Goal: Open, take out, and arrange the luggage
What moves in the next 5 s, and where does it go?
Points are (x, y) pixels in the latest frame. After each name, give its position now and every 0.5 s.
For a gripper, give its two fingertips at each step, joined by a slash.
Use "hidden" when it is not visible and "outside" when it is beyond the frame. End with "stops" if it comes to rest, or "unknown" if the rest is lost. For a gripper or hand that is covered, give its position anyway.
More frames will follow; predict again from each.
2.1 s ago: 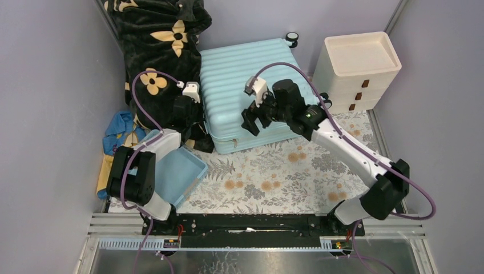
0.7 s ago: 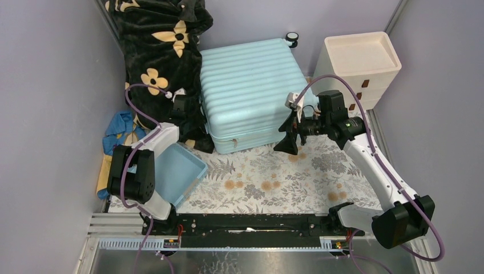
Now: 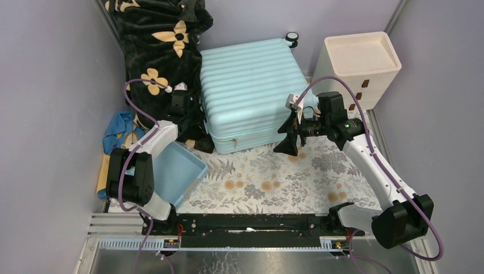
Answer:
light blue hard-shell suitcase: (256, 95) (256, 95) (260, 103) (263, 111) (266, 120) (274, 122) (284, 120) (294, 118) stops
robot's left gripper: (201, 116)/(204, 115) (203, 117)/(204, 117) (216, 136)/(216, 136) (226, 152)/(226, 152) (225, 164)/(225, 164) (238, 164)/(238, 164) (258, 165)/(263, 164) (249, 182)/(261, 192) (233, 148)/(246, 154) (242, 157)/(250, 162) (247, 152)/(255, 157)
robot's right gripper: (274, 149)/(278, 132) (274, 149)/(278, 132) (284, 147)/(291, 130) (297, 150)/(307, 134) (325, 134)/(335, 128) (330, 144)/(334, 142) (345, 131)/(350, 131) (337, 134)/(350, 129) (314, 148)/(324, 135) (312, 149)/(320, 135) (312, 150)/(319, 136)

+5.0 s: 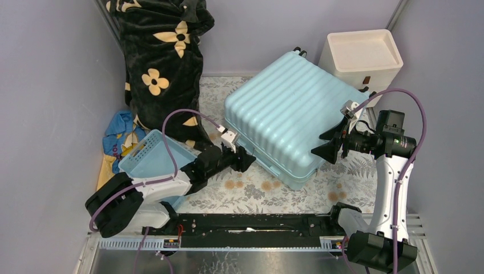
robot's left gripper: (247, 152)/(256, 157) (251, 150)/(257, 154) (255, 152)/(255, 152) (253, 152)/(253, 152) (253, 152)/(253, 152) (252, 151)/(252, 151) (250, 150)/(250, 150) (234, 136)/(234, 136) (224, 116)/(224, 116) (197, 100)/(213, 96) (211, 82)/(225, 81)
robot's right gripper: (312, 150)/(319, 136) (311, 150)/(319, 136) (312, 150)/(319, 136) (271, 178)/(266, 155) (260, 184)/(261, 169) (256, 171)/(259, 160) (257, 165)/(259, 160) (257, 165)/(259, 160) (260, 170)/(261, 165) (263, 186)/(262, 175) (323, 116)/(334, 110)

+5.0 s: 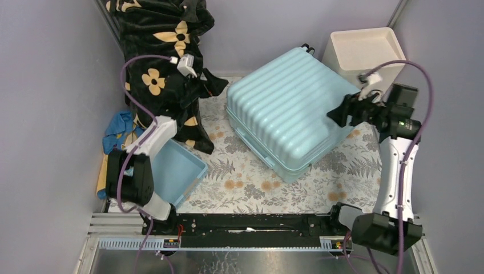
light blue hard-shell suitcase: (296, 113) (296, 113) (296, 113) (284, 120) (275, 123) (273, 123) (273, 123) (273, 123) (271, 123) (264, 123) (274, 123)
robot's left gripper: (212, 81)/(226, 79) (226, 74)/(238, 72) (233, 77)/(242, 76) (225, 108)/(235, 109) (215, 124)/(228, 127) (207, 112)/(223, 115) (194, 100)/(209, 99) (199, 106)/(208, 104) (203, 118)/(212, 116) (199, 127)/(208, 125) (205, 128)/(214, 125)
robot's right gripper: (327, 114)/(338, 109) (357, 100)/(371, 109) (351, 99)/(361, 111) (335, 103)/(347, 108) (319, 99)/(334, 99) (331, 106)/(346, 105) (334, 100)/(352, 98) (340, 96)/(343, 98) (331, 98)/(335, 99) (312, 95)/(316, 96) (328, 93)/(340, 90)

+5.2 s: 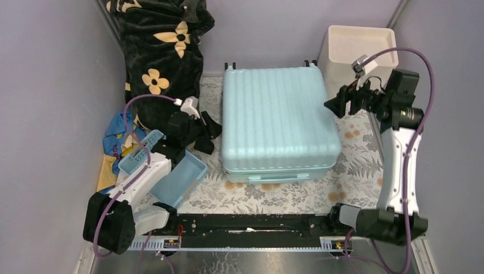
light blue hard-shell suitcase: (278, 123) (294, 123) (293, 120) (292, 114) (291, 107) stops
robot's left gripper: (217, 130)/(226, 128) (241, 141)/(249, 140) (237, 141)/(246, 140) (234, 149)/(243, 152) (255, 174)/(264, 180) (264, 177)/(272, 183) (265, 173)/(274, 182) (261, 170)/(269, 183) (262, 170)/(270, 182) (262, 166)/(270, 179) (262, 165)/(270, 178)
robot's right gripper: (325, 103)/(337, 94) (328, 144)/(336, 137) (340, 159)/(343, 157) (343, 133)/(346, 132) (326, 141)/(334, 136) (310, 158)/(316, 149) (301, 181)/(305, 160) (292, 194)/(289, 172) (281, 182)/(281, 179) (283, 177)/(283, 174) (289, 185)/(289, 184)

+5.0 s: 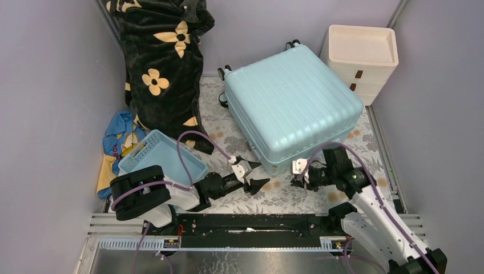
robot's left gripper: (262, 165)/(270, 178) (261, 168)/(269, 181) (268, 170)/(274, 179) (268, 168)/(274, 177) (267, 166)/(273, 175) (265, 164)/(270, 171) (265, 164)/(270, 171) (267, 164)/(272, 171) (265, 169)/(270, 176) (267, 167)/(272, 175) (271, 169)/(273, 171)
robot's right gripper: (290, 184)/(290, 182) (281, 175)/(281, 175) (276, 171)/(276, 171) stops

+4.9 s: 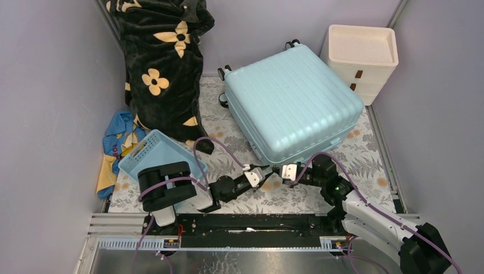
robot's left gripper: (270, 167)/(273, 172) (273, 170)/(273, 170) (271, 171)/(271, 171) (270, 171)/(270, 171) (266, 168)/(266, 168) (260, 165)/(260, 165) (260, 165)/(260, 165) (256, 162)/(256, 162) (240, 151)/(242, 153) (250, 161)/(257, 170) (259, 158)/(263, 166)
robot's right gripper: (272, 170)/(272, 170) (273, 170)/(273, 170) (277, 170)/(277, 170) (286, 165)/(287, 163) (303, 163)/(304, 157) (301, 164)/(300, 154) (306, 160)/(305, 151) (305, 155)/(305, 155) stops

